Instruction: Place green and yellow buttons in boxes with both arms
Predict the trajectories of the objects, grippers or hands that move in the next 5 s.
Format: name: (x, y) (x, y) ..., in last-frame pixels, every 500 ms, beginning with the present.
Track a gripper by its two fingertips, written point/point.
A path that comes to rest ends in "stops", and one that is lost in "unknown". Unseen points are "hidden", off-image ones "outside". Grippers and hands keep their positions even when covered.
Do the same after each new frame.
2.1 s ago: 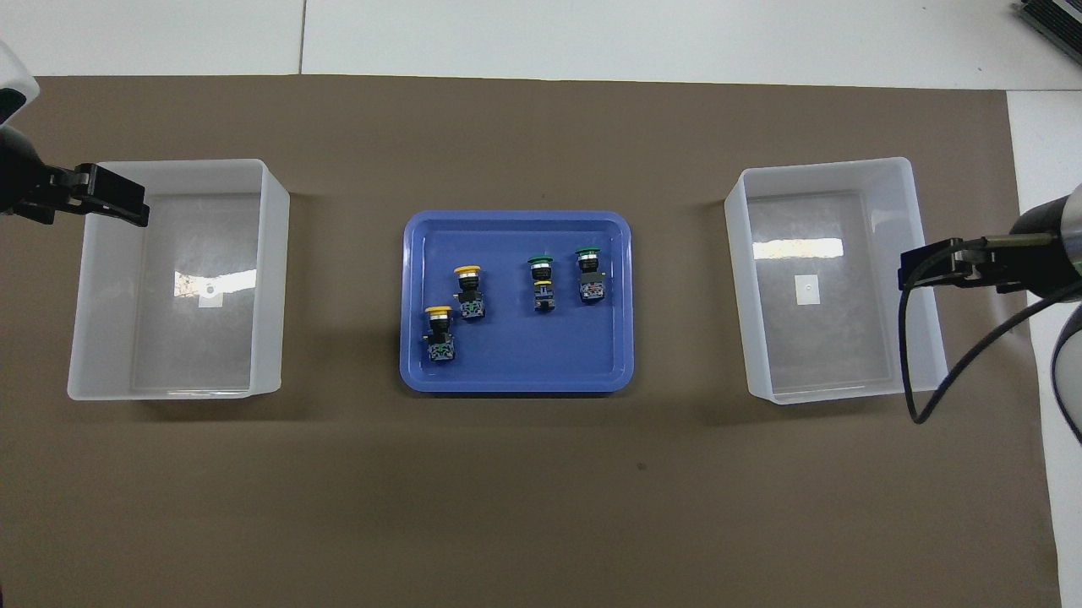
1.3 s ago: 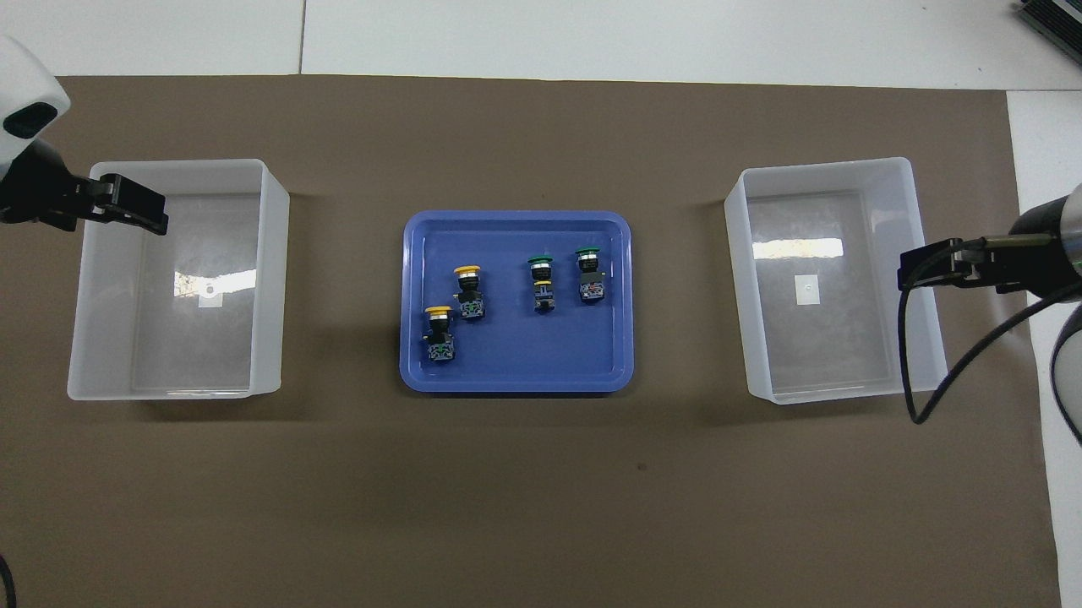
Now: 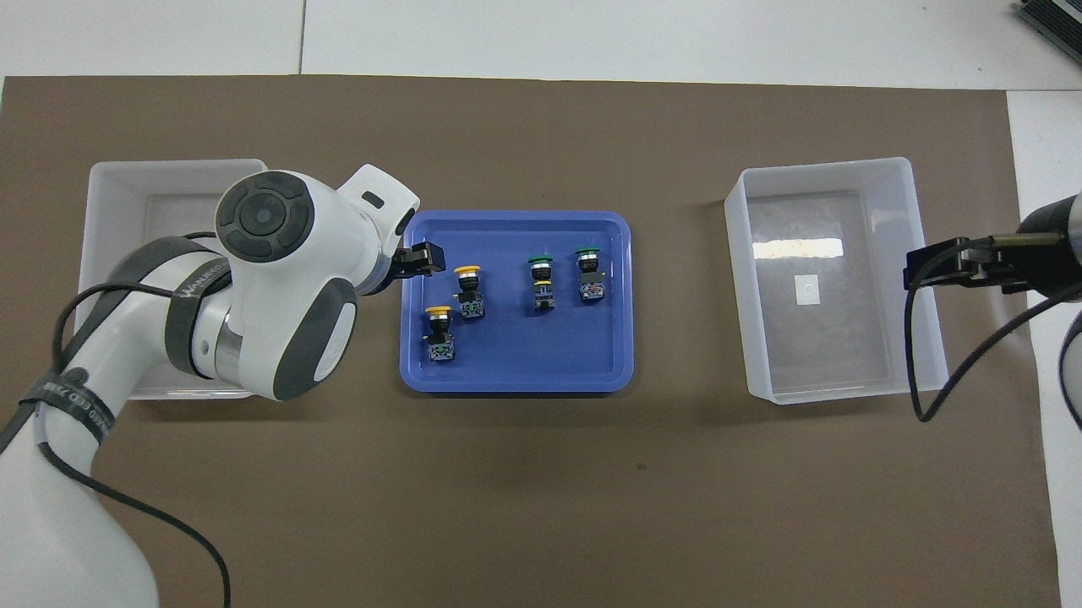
yellow push button: (440, 333) (440, 333) (440, 333) (440, 333) (440, 333) (440, 333) (440, 333) (438, 329) (420, 305) (371, 259) (238, 224)
yellow push button: (470, 292) (470, 292) (470, 292) (470, 292) (470, 292) (467, 288) (467, 286) (467, 281) (467, 275) stops
green push button: (590, 275) (590, 275) (590, 275) (590, 275) (590, 275) (590, 275) (590, 275) (590, 275) (588, 274) (594, 267) (683, 221)
robot's left gripper: (424, 266)/(359, 278) (458, 293)/(397, 302) (467, 312)/(408, 320) (470, 318)/(412, 326) (472, 320)/(424, 324) (463, 316)/(418, 315) (460, 315)/(422, 313) (453, 314)/(428, 312) (447, 288)/(422, 287) (386, 236)/(360, 238) (244, 195)/(216, 199)
robot's right gripper: (1005, 282)/(912, 279) (974, 253)/(883, 253) (893, 235)/(811, 235) (792, 223)/(720, 226) (682, 242)/(616, 246) (648, 252)/(584, 257) (640, 258)/(580, 268) (619, 269)/(563, 283) (614, 269)/(567, 281) (603, 269)/(578, 273) (702, 223)/(672, 222)

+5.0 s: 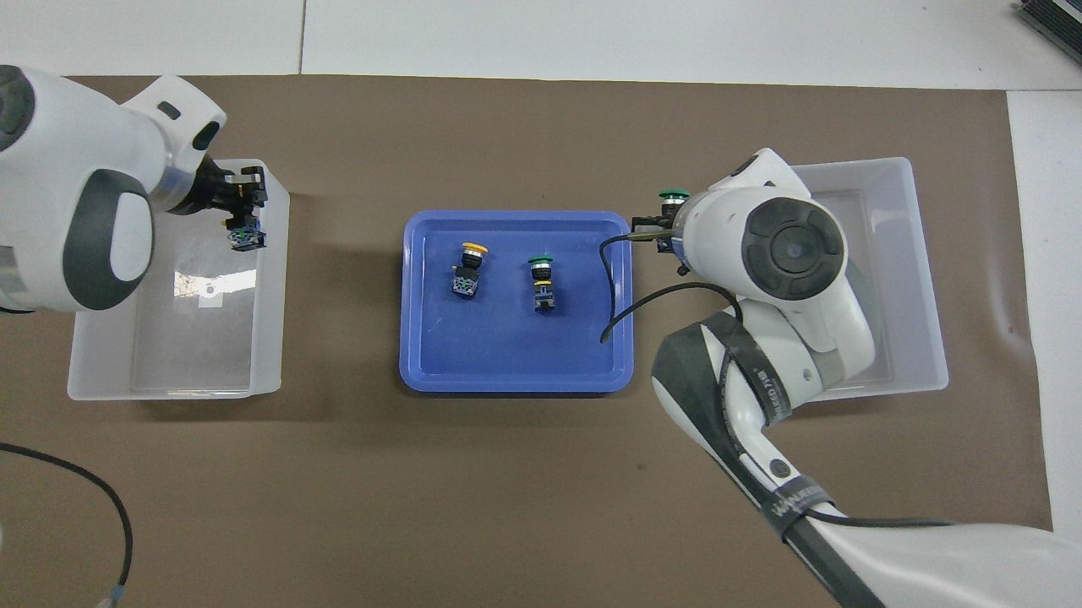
yellow push button: (243, 223) (179, 236) (195, 251) (209, 254) (214, 249) (216, 247) hidden hidden hidden (216, 247) (216, 247)
green push button: (673, 221) (791, 221) (817, 226) (815, 228) (809, 228) (806, 228) (806, 228) (806, 228) hidden (806, 228) (806, 228)
robot's left gripper: (256, 196)/(228, 200) (194, 213)/(166, 215) (210, 233)/(184, 234) (220, 238)/(194, 238) (222, 223)/(171, 223) (218, 190)/(163, 186) (323, 193)/(269, 195) (391, 210)/(341, 215) (442, 231)/(394, 238) (466, 236)/(422, 245) (481, 232)/(439, 239)
robot's right gripper: (690, 225)/(660, 224) (812, 224)/(780, 226) (856, 234)/(827, 236) (830, 230)/(803, 231) (829, 227)/(803, 228) (855, 208)/(794, 211) (870, 213)/(798, 221) (822, 230)/(750, 237) (699, 254)/(632, 258) (644, 265)/(579, 271) (618, 257)/(557, 267)

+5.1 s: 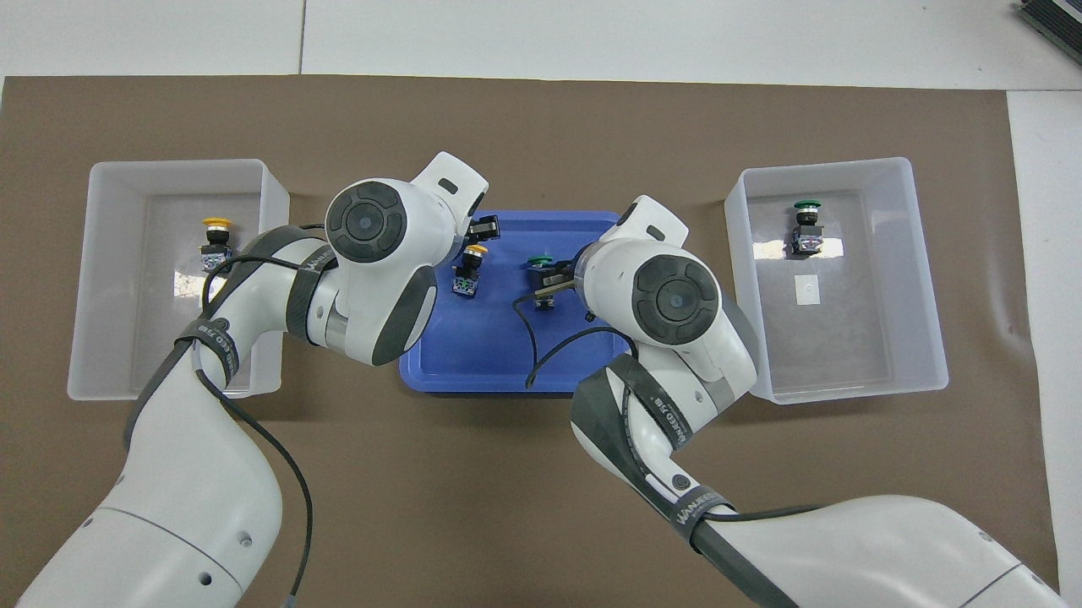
yellow push button: (468, 270) (468, 270) (469, 270) (471, 269) (462, 257) (403, 218) (253, 191) (167, 204) (160, 243) (169, 272) (181, 265)
green push button: (543, 282) (543, 282) (551, 276) (602, 254) (702, 237) (789, 237) (849, 244) (845, 235) (835, 228) (826, 225) (817, 226)
robot's left gripper: (483, 231)/(441, 238) (485, 240)/(447, 247) (492, 254)/(457, 259) (483, 252)/(460, 256) (479, 240)/(456, 244) (420, 191)/(395, 198) (256, 170)/(230, 177) (181, 181)/(155, 184) (183, 234)/(158, 235) (184, 257)/(156, 257) (182, 239)/(138, 239)
robot's right gripper: (610, 259)/(549, 270) (579, 271)/(521, 284) (560, 279)/(531, 287) (612, 243)/(592, 246) (713, 243)/(690, 243) (807, 235)/(783, 237) (871, 242)/(848, 245) (856, 233)/(835, 236) (847, 229)/(827, 231) (836, 221)/(816, 224) (862, 206)/(803, 215)

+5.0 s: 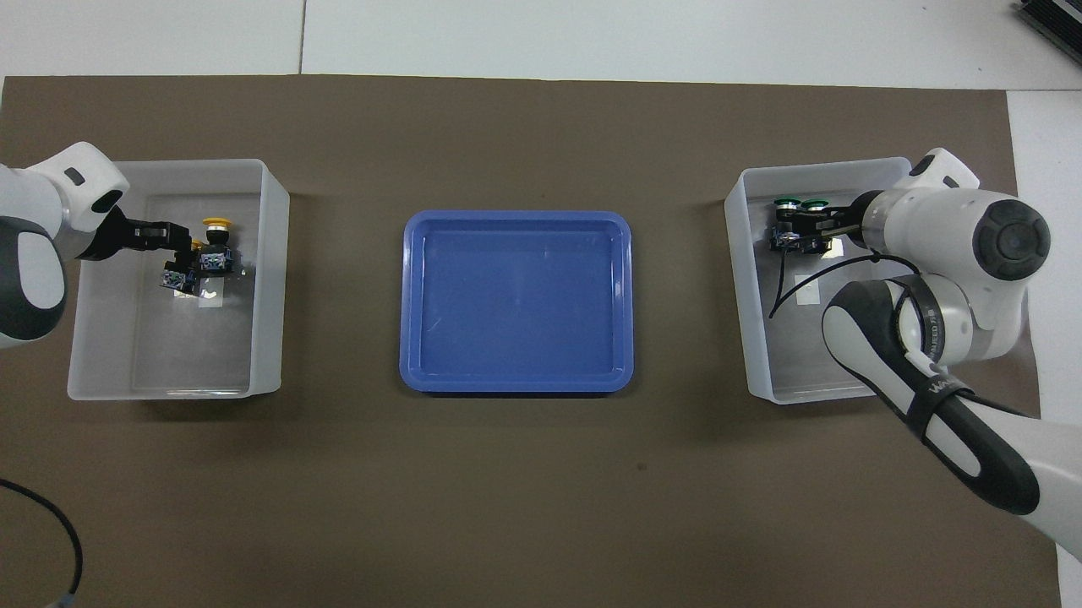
robot's left gripper: (183, 241)/(140, 241) (194, 212)/(148, 209) (201, 209)/(149, 204) (159, 206)/(83, 199) (162, 214)/(73, 207) (169, 214)/(79, 206) (164, 212)/(74, 205) (164, 215)/(75, 208) (164, 230)/(75, 223) (167, 240)/(78, 233) (165, 241)/(76, 234)
robot's right gripper: (858, 209)/(802, 217) (897, 201)/(827, 206) (938, 203)/(855, 203) (968, 198)/(878, 198) (968, 225)/(874, 227) (983, 261)/(887, 262) (997, 265)/(903, 260) (991, 273)/(898, 269) (988, 274)/(894, 271) (992, 275)/(898, 273) (983, 282)/(891, 282)

